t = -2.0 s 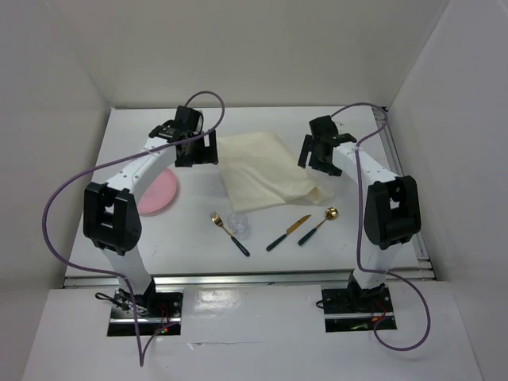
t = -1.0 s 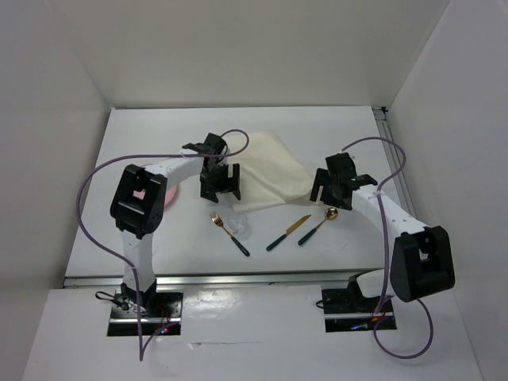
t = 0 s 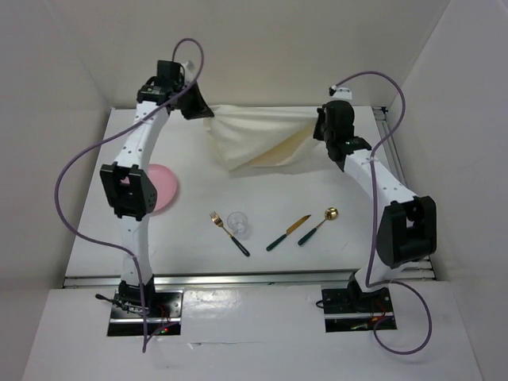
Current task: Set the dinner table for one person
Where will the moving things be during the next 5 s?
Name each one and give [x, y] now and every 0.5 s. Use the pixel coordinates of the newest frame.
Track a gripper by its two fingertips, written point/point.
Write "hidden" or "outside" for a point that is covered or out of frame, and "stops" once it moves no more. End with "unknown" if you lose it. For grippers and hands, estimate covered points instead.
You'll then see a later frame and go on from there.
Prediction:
cream cloth placemat: [259, 136] [251, 160] [257, 171] [258, 164] [261, 139] [264, 127] [265, 154] [258, 170] stops
robot's left gripper: [212, 115]/[212, 115] [196, 160]/[205, 155] [191, 183]/[205, 176] [215, 201]/[216, 201] [211, 137]/[211, 137] [183, 101]/[183, 101] [188, 109]/[188, 109] [190, 143]/[204, 133] [187, 181]/[202, 175] [191, 207]/[203, 201] [198, 209]/[198, 209]
robot's right gripper: [321, 126]/[321, 126] [316, 177]/[338, 181] [326, 163]/[343, 170] [326, 189]/[337, 194] [333, 132]/[333, 132] [356, 85]/[356, 85] [340, 89]/[340, 89] [307, 129]/[323, 137] [320, 164]/[336, 172] [318, 193]/[333, 199] [321, 200]/[322, 200]

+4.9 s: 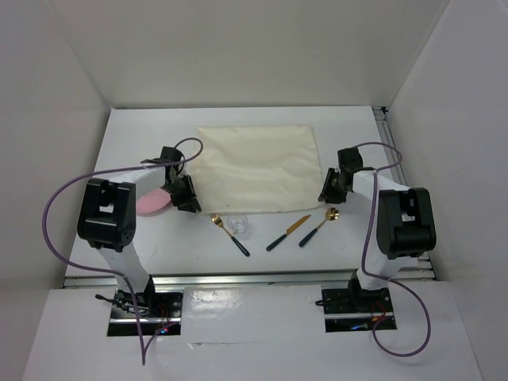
cream cloth placemat: [258, 170] [258, 157] [257, 152] [256, 140] [256, 135] [256, 139] [256, 155] [255, 163] stops
robot's left gripper: [196, 211]/[200, 209] [198, 182]/[198, 182] [190, 123]/[190, 123] [175, 99]/[175, 99] [173, 89]/[173, 89] [186, 89]/[186, 89] [191, 125]/[191, 125] [192, 178]/[192, 178] [187, 178]/[187, 178] [185, 188]/[191, 185] [184, 188]/[196, 182]
robot's right gripper: [319, 199]/[325, 201] [323, 178]/[323, 178] [330, 128]/[330, 128] [339, 96]/[339, 96] [339, 83]/[339, 83] [323, 81]/[323, 81] [321, 133]/[321, 133] [311, 171]/[311, 171] [311, 165]/[311, 165] [309, 172]/[311, 173] [304, 172]/[323, 179]

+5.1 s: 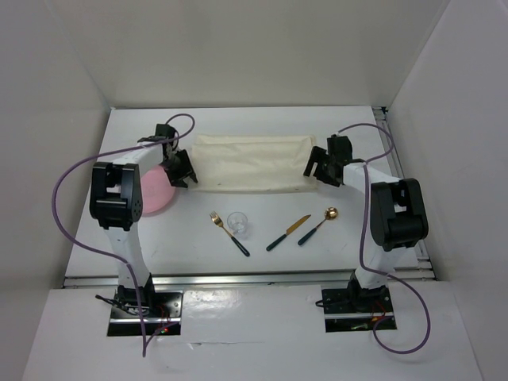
cream cloth placemat: [255, 164] [255, 164] [258, 148] [262, 132] [258, 149] [263, 148] [259, 120] [257, 136] [261, 105] [254, 166] [253, 174]
robot's left gripper: [187, 186]/[197, 181] [198, 184]/[198, 184] [198, 175]/[198, 175] [187, 103]/[187, 103] [199, 142]/[199, 142] [197, 120]/[197, 120] [169, 94]/[169, 94] [183, 99]/[183, 99] [193, 99]/[193, 99] [182, 175]/[195, 165] [194, 151]/[194, 151]
robot's right gripper: [305, 174]/[323, 180] [306, 183]/[317, 188] [314, 178]/[314, 178] [338, 103]/[338, 103] [322, 142]/[322, 142] [330, 119]/[330, 119] [349, 85]/[349, 85] [325, 90]/[325, 90] [330, 93]/[330, 93] [317, 167]/[339, 176] [316, 158]/[316, 158]

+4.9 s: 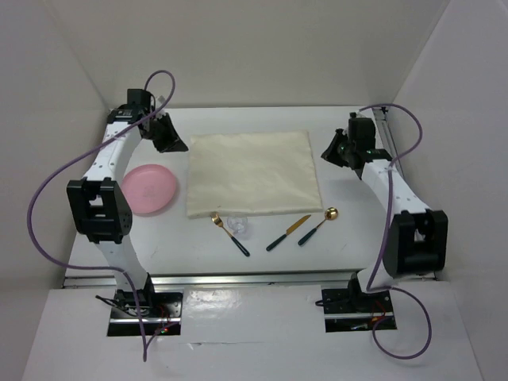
clear drinking glass: [237, 223] [237, 223] [237, 223] [237, 223] [237, 223] [239, 224] [254, 170] [290, 136] [298, 137] stops
robot's left gripper: [187, 149]/[187, 149] [201, 173]/[201, 173] [208, 167]/[208, 167] [196, 161]/[204, 157] [167, 158]/[183, 152] [167, 161]/[181, 155] [167, 165]/[180, 160] [159, 167]/[174, 162] [156, 178]/[172, 172] [139, 207]/[160, 193] [128, 227]/[142, 208]
robot's right gripper: [322, 156]/[323, 156] [306, 174]/[306, 174] [307, 176]/[307, 176] [300, 162]/[304, 163] [242, 202]/[261, 197] [240, 223]/[249, 219] [257, 175]/[258, 175] [297, 134]/[298, 134] [305, 138]/[306, 138] [291, 137]/[313, 141] [299, 101]/[323, 107]

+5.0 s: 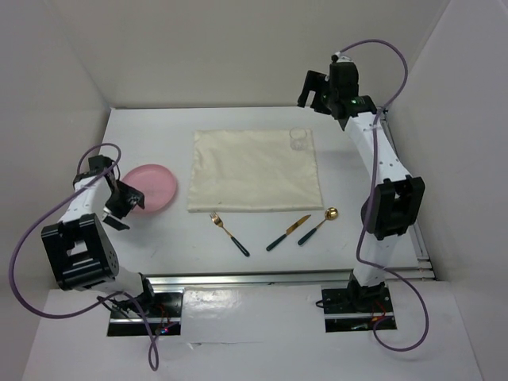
pink plate: [148, 189] [148, 187] [154, 157] [237, 151] [255, 167] stops
gold fork with dark handle: [229, 233] [229, 233] [229, 233] [229, 233] [229, 233] [229, 233] [229, 233] [231, 235] [229, 232] [219, 183] [213, 169]
robot's left gripper: [128, 227]/[142, 208] [137, 214]/[138, 211] [134, 179]/[134, 179] [218, 149]/[218, 149] [230, 172]/[230, 172] [224, 172]/[241, 168] [226, 224]/[241, 221] [229, 246]/[239, 243] [227, 249]/[227, 249] [218, 171]/[218, 171] [213, 178]/[213, 178]
robot's right gripper: [299, 101]/[323, 107] [300, 117]/[325, 123] [304, 119]/[329, 125] [309, 165]/[334, 172] [312, 187]/[336, 196] [297, 199]/[321, 204] [288, 201]/[313, 204] [288, 195]/[313, 197] [291, 193]/[316, 196] [292, 191]/[317, 194] [297, 197]/[319, 202]

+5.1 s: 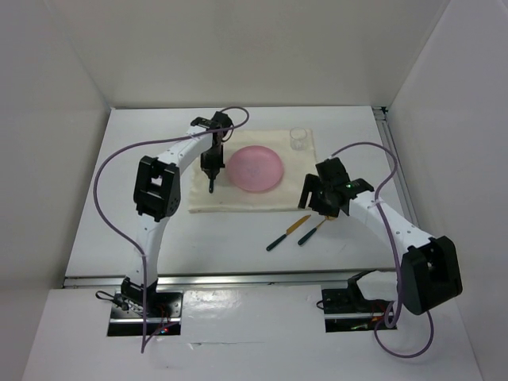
gold spoon with dark handle: [319, 225] [319, 225] [321, 226] [305, 197] [297, 179] stops
gold knife with dark handle: [288, 233] [288, 233] [288, 233] [288, 233] [288, 233] [288, 233] [290, 231] [297, 223] [297, 202] [294, 175] [292, 175]
robot's left gripper: [212, 177]/[212, 177] [202, 179]/[217, 179] [198, 155]/[215, 153] [196, 158]/[212, 156] [194, 164]/[210, 162] [192, 163]/[209, 161] [187, 166]/[203, 164] [185, 170]/[201, 167] stops
robot's right gripper: [300, 206]/[320, 212] [302, 229]/[319, 238] [312, 234]/[316, 236] [299, 181]/[303, 181] [292, 189]/[302, 188] [291, 187]/[309, 190] [269, 234]/[288, 240] [286, 238]/[286, 238] [291, 184]/[293, 184] [295, 183]/[297, 183] [289, 184]/[296, 184]

